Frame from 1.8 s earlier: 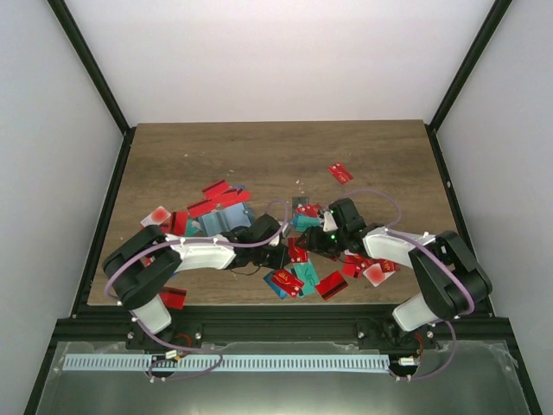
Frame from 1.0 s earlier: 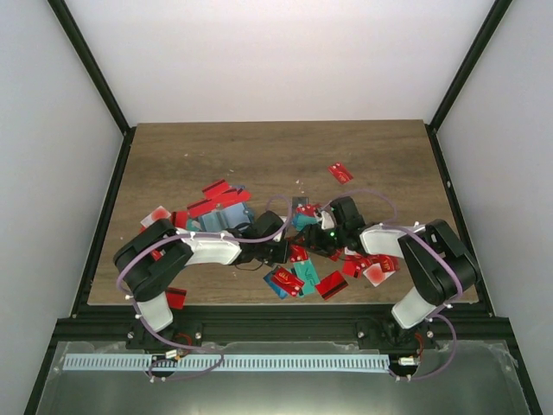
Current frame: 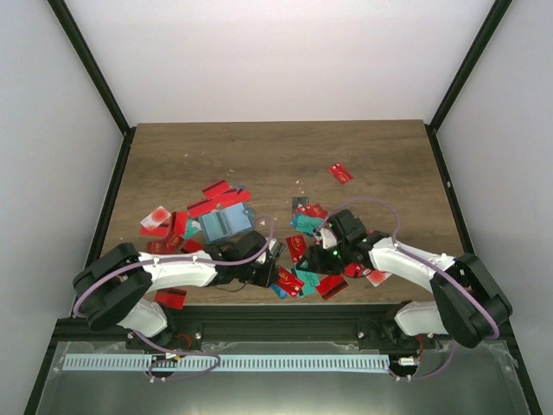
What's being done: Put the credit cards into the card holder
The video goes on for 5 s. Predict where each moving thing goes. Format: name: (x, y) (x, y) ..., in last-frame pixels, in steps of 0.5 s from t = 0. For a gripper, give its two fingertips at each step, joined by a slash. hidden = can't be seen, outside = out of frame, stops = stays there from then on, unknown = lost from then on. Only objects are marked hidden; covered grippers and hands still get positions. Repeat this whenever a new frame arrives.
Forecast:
teal credit card: (306, 278) (296, 282) (284, 290) (283, 294) (286, 295) (287, 295) (289, 296) (297, 288) (304, 261) (281, 242) (278, 245)
red VIP card: (288, 282) (276, 278) (269, 279) (268, 281) (270, 281) (271, 280) stops
robot's left gripper: (277, 278)/(278, 278) (267, 292)/(269, 293) (259, 301)/(261, 301) (260, 288)/(263, 289) (277, 283)/(280, 284) (281, 291)/(283, 292) (283, 296)/(285, 296) (283, 296)/(285, 297) (265, 250)/(271, 251) (259, 236)/(265, 238) (265, 241)/(267, 243)
robot's right gripper: (297, 267)/(311, 269) (285, 277)/(298, 276) (270, 306)/(282, 302) (285, 293)/(299, 294) (297, 303)/(310, 311) (291, 302)/(300, 310) (290, 300)/(296, 307) (293, 300)/(293, 300) (307, 262)/(307, 262) (282, 250)/(282, 250) (281, 252)/(281, 252)

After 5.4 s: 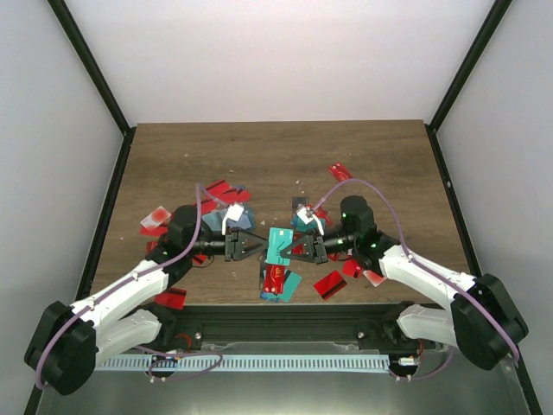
teal credit card: (279, 246) (278, 246) (272, 239) (245, 217) (217, 222) (217, 222) (217, 222) (219, 221) stops
robot's left gripper: (267, 242)/(269, 245) (269, 242)/(270, 246) (272, 246)/(272, 246) (238, 218)/(238, 218) (216, 224)/(216, 224) (215, 223)/(215, 223) (216, 224)/(216, 224) (218, 221)/(218, 221) stops
robot's right gripper: (281, 254)/(281, 254) (281, 253)/(281, 253) (279, 252)/(279, 251) (262, 222)/(268, 220) (242, 211)/(254, 208) (233, 214)/(249, 206) (243, 211)/(250, 208) (248, 213)/(249, 212) stops

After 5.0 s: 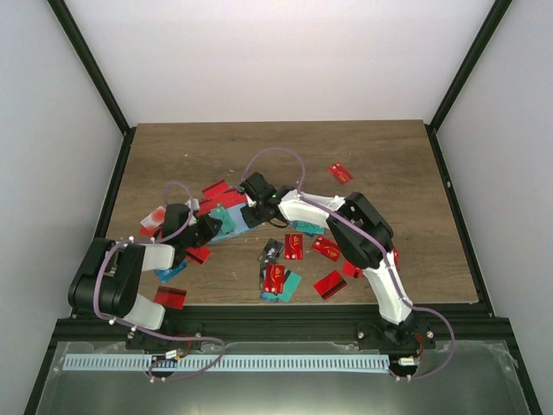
teal credit card: (222, 220) (224, 222) (225, 222) (227, 224) (230, 226) (234, 226) (239, 226) (245, 226) (251, 226) (255, 226) (260, 226)
blue card holder: (229, 223) (231, 225) (232, 226) (233, 226) (234, 227) (236, 227) (238, 227) (242, 227) (246, 227) (247, 227) (251, 227)
robot's left gripper: (222, 221)/(222, 221) (225, 222)/(225, 222) (224, 222)/(224, 222) (227, 223)/(227, 223) (229, 227)/(229, 227) (233, 225)/(233, 225) (238, 224)/(238, 224) (245, 226)/(245, 226) (249, 226)/(250, 225) (242, 227)/(251, 223) (245, 225)/(249, 224)
robot's right gripper: (249, 217)/(250, 216) (249, 217)/(250, 216) (250, 216)/(251, 216) (250, 216)/(251, 216) (250, 216)/(251, 216) (251, 216)/(252, 216) (257, 221)/(258, 221) (262, 223)/(263, 223) (264, 225)/(265, 224) (269, 228)/(270, 228) (271, 227)/(278, 226)

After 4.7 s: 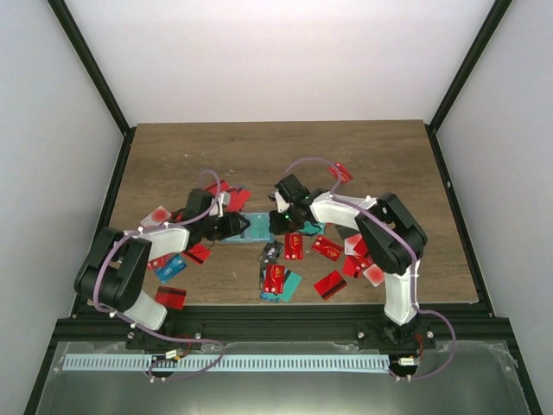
blue card holder: (247, 227) (253, 227) (254, 228) (255, 228) (255, 228) (256, 229) stops
robot's left gripper: (239, 227)/(249, 223) (252, 226)/(254, 226) (256, 230)/(257, 230) (258, 230)/(258, 230) (258, 230)/(258, 230) (258, 230)/(258, 230) (250, 221)/(250, 221) (235, 219)/(236, 219) (258, 232)/(259, 232) (263, 236)/(268, 236) (268, 253)/(274, 255)
robot's right gripper: (271, 229)/(273, 229) (267, 223)/(276, 222) (266, 217)/(274, 217) (265, 220)/(275, 220) (264, 219)/(272, 220) (257, 217)/(263, 218) (249, 225)/(255, 226) (240, 223)/(246, 224) (270, 230)/(278, 231) (273, 231)/(282, 231) (292, 252)/(304, 253)

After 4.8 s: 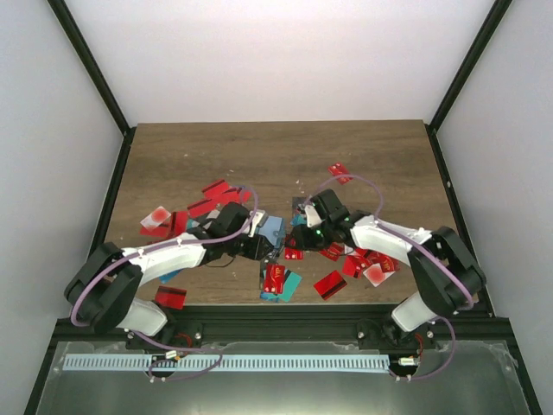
robot's left gripper: (266, 246)/(273, 248) (269, 258)/(280, 261) (281, 268)/(292, 273) (318, 273)/(327, 279) (329, 282)/(338, 288) (328, 286)/(336, 290) (328, 291)/(335, 293) (330, 296)/(336, 297) (329, 286)/(336, 289) (333, 286)/(339, 289) (321, 275)/(328, 279)
robot's right gripper: (285, 245)/(296, 245) (293, 267)/(305, 268) (309, 274)/(324, 275) (328, 291)/(346, 299) (327, 300)/(344, 312) (328, 299)/(341, 311) (329, 301)/(339, 312) (331, 299)/(337, 307) (328, 294)/(339, 307) stops

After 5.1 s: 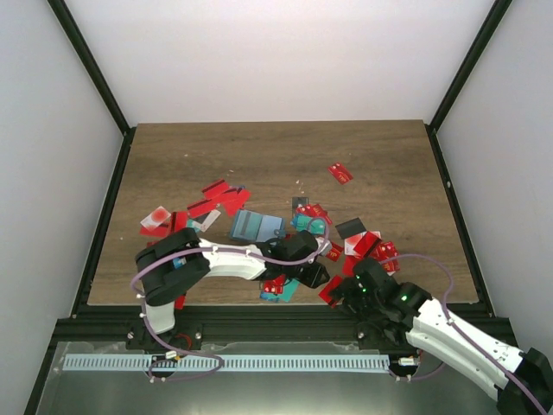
red card with black stripe: (333, 291) (335, 293) (335, 292) (335, 288) (332, 281) (310, 253) (278, 221) (268, 228) (267, 228) (259, 219) (242, 207)
robot's left gripper: (322, 276)/(328, 279) (328, 289)/(328, 289) (330, 292)/(330, 293) (332, 293)/(332, 293) (321, 284)/(322, 284) (274, 224)/(278, 224) (250, 213)/(258, 216) (253, 220)/(257, 225) (258, 227)/(259, 228) (256, 212)/(256, 212) (243, 207)/(243, 207)
robot's right gripper: (329, 295)/(340, 307) (329, 295)/(339, 307) (330, 298)/(338, 306) (333, 298)/(334, 299) (332, 292)/(332, 292) (316, 263)/(316, 263) (281, 235)/(281, 235) (275, 242)/(275, 242) (273, 242)/(273, 242) (276, 226)/(281, 221) (263, 224)/(278, 221)

